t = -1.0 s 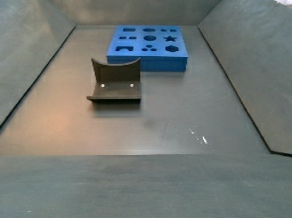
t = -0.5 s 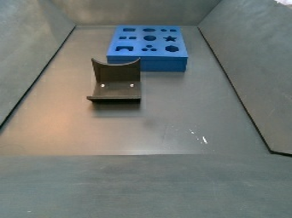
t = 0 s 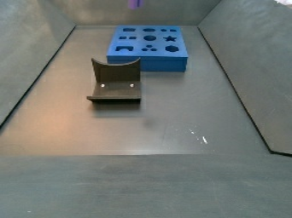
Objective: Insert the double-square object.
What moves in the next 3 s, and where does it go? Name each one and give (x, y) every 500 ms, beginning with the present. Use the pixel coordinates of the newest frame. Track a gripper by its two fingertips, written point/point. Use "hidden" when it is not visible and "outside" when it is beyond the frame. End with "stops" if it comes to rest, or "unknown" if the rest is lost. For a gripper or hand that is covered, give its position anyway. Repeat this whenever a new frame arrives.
purple double-square peg: (136, 1) (136, 4) (132, 8) (132, 13) (128, 18) (127, 21) (129, 24)
robot gripper: outside outside (136, 3)/(130, 0) (133, 9)/(132, 5) (128, 14)/(128, 11) (127, 17)/(127, 14) (129, 20)/(129, 17)

